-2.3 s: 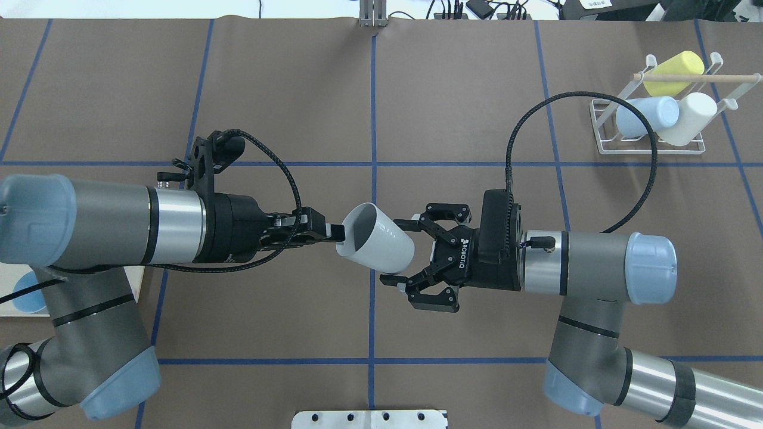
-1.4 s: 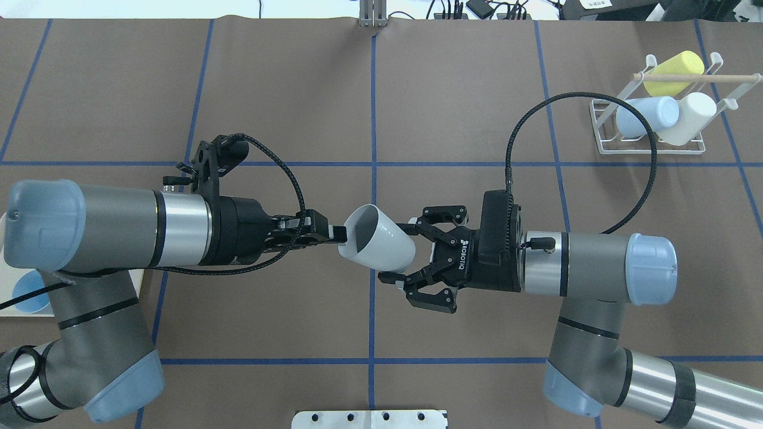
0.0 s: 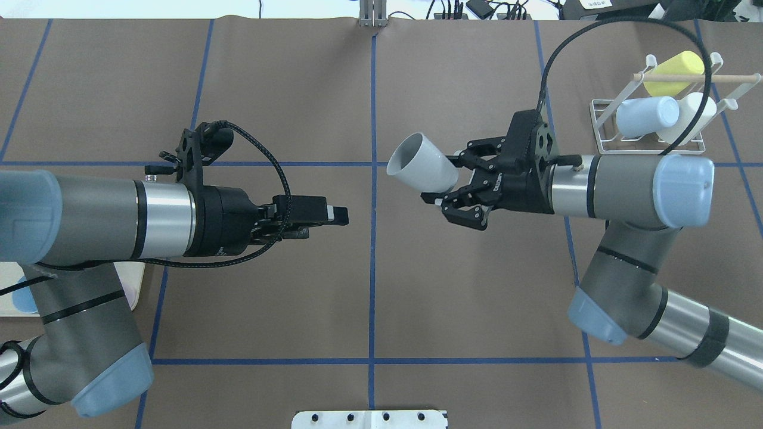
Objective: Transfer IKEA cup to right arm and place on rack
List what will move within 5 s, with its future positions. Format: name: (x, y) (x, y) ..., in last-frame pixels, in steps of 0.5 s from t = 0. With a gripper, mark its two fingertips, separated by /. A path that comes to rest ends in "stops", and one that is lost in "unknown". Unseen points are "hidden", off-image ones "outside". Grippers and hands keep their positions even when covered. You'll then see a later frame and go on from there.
grey cup: (423, 164) (534, 77) (630, 46) (680, 33) hidden (750, 33) (744, 42) (739, 48) (733, 50) (727, 52) (722, 57)
robot's left gripper: (309, 229)/(345, 216) (298, 224)/(336, 214) (280, 213)/(320, 207) (278, 213)/(319, 206) (277, 211)/(318, 204) stops
robot's right gripper: (422, 199)/(435, 166) (527, 112)/(540, 81) (656, 67)/(671, 30) outside outside outside outside outside/(754, 18) outside/(747, 24) outside/(740, 28) outside/(736, 31)

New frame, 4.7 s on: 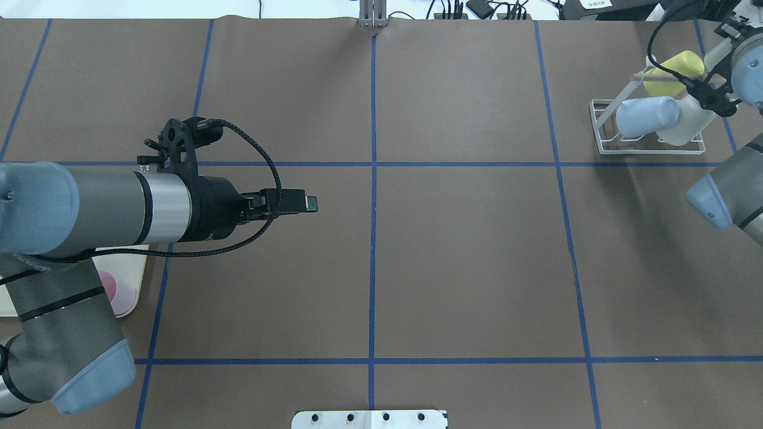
grey cup: (725, 54) (721, 57) (720, 58) (719, 59) (718, 59) (717, 60) (715, 61) (713, 62) stops
robot's left gripper: (273, 211)/(313, 204) (273, 211)/(313, 204) (273, 211)/(313, 204) (273, 211)/(314, 204) (274, 211)/(315, 204) (275, 211)/(316, 203) (276, 210)/(317, 203) (276, 210)/(317, 203) (276, 210)/(317, 203) (265, 213)/(306, 207) (191, 207)/(235, 211)
robot's right gripper: outside/(739, 29) outside/(735, 32) outside/(733, 34) outside/(733, 35) outside/(735, 32) outside/(738, 30) outside/(738, 32) outside/(733, 29) outside/(728, 24) (760, 41)/(728, 6) (737, 60)/(724, 12)

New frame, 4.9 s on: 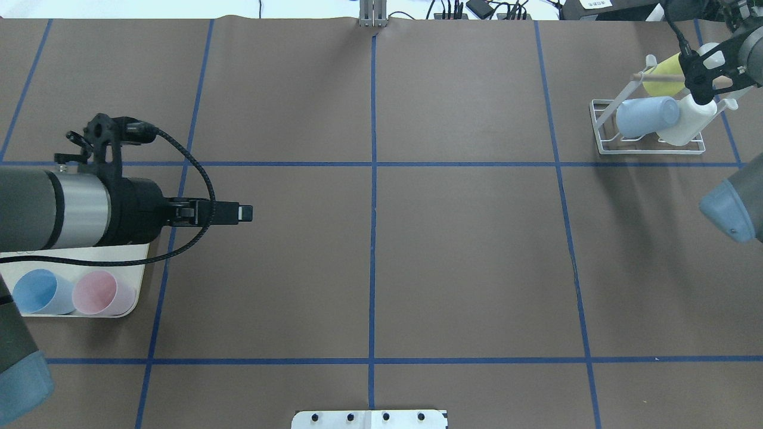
light blue cup: (44, 292) (44, 292) (44, 292) (44, 292) (44, 292) (44, 292) (44, 292) (44, 292) (43, 290) (25, 266) (8, 243)
robot's left gripper: (203, 210)/(246, 212) (99, 188)/(145, 204) (16, 183)/(64, 207) outside/(40, 228) (2, 234)/(46, 251) outside/(39, 295) outside/(17, 308) (8, 277)/(44, 295) (17, 278)/(43, 291) (15, 269)/(16, 270) outside
robot's right gripper: (742, 56)/(726, 10) (701, 93)/(709, 38) (653, 126)/(679, 74) (594, 167)/(621, 122) (583, 177)/(608, 133) (582, 179)/(607, 135) (582, 180)/(606, 136) (580, 182)/(604, 138) (579, 182)/(604, 138) (573, 188)/(596, 144) (552, 196)/(572, 152)

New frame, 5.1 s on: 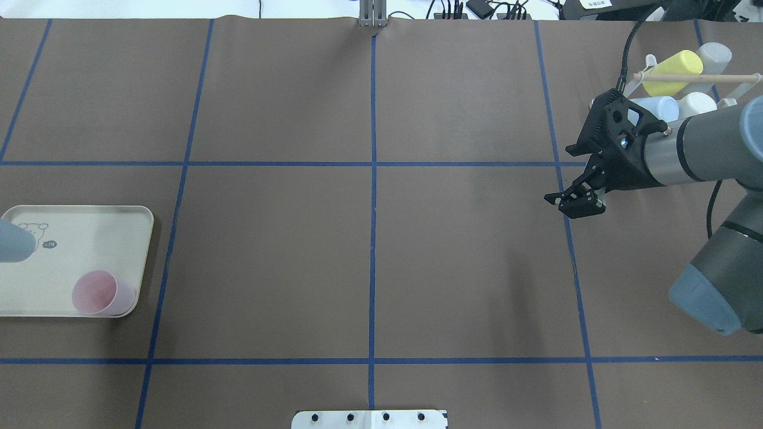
light blue cup: (5, 240) (38, 220) (118, 179) (192, 187) (267, 196) (325, 213) (345, 240) (357, 259) stops
robot's left gripper: outside (3, 213)/(3, 213) (85, 175)/(86, 175) (189, 186)/(190, 186) (269, 199)/(269, 199) (298, 212)/(298, 212) (314, 237)/(315, 237) (329, 258)/(329, 258) (332, 263)/(333, 262) stops
robot's right gripper: (550, 198)/(569, 154) (518, 219)/(535, 174) (462, 244)/(479, 197) (394, 264)/(412, 214) (375, 280)/(392, 226) (365, 292)/(383, 236) (364, 295)/(382, 238) (364, 297)/(382, 240) (366, 300)/(383, 242) (362, 296)/(377, 246) (360, 292)/(374, 248)

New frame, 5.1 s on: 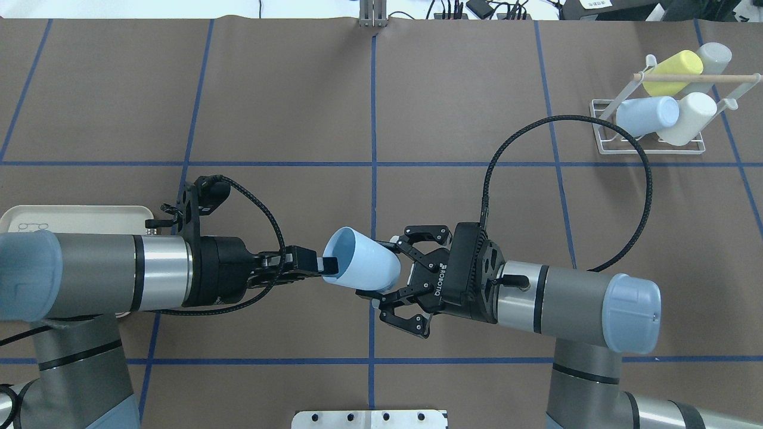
light blue cup: (361, 260) (362, 258) (388, 206) (441, 153) (568, 101) (651, 95) (720, 102) hidden (751, 105) (740, 108) (735, 110)
robot's left gripper: (332, 266)/(336, 264) (310, 259)/(336, 250) (248, 228)/(282, 225) (186, 213)/(221, 218) (155, 208)/(189, 216) (87, 186)/(121, 203) (74, 183)/(108, 201) stops
robot's right gripper: (360, 291)/(373, 249) (362, 286)/(375, 245) (383, 239)/(400, 200) (447, 176)/(468, 140) (562, 126)/(578, 87) (720, 116)/(722, 74) outside outside outside outside/(761, 70) outside/(760, 72)

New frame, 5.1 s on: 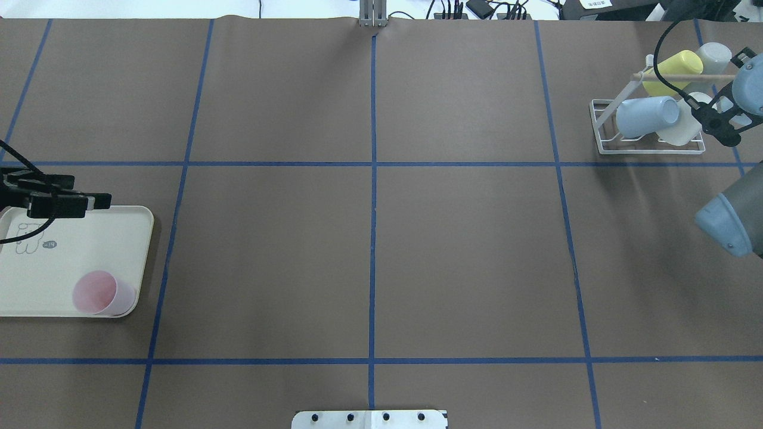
light blue cup: (734, 111) (727, 114) (724, 116) (721, 117) stops
robot's left gripper: (75, 183)/(109, 201) (76, 183)/(110, 201) (77, 183)/(111, 201) (77, 183)/(112, 200) (76, 183)/(111, 200) (75, 183)/(109, 201) (57, 185)/(94, 202) (27, 201)/(69, 216) (43, 237)/(86, 249) (59, 269)/(101, 281) (81, 277)/(92, 280)
robot's right gripper: outside/(759, 72) outside/(752, 77) outside/(750, 79) outside/(736, 74) (753, 90)/(720, 55) (724, 95)/(702, 52) (669, 127)/(672, 76) (617, 163)/(635, 118) (608, 170)/(626, 126) stops

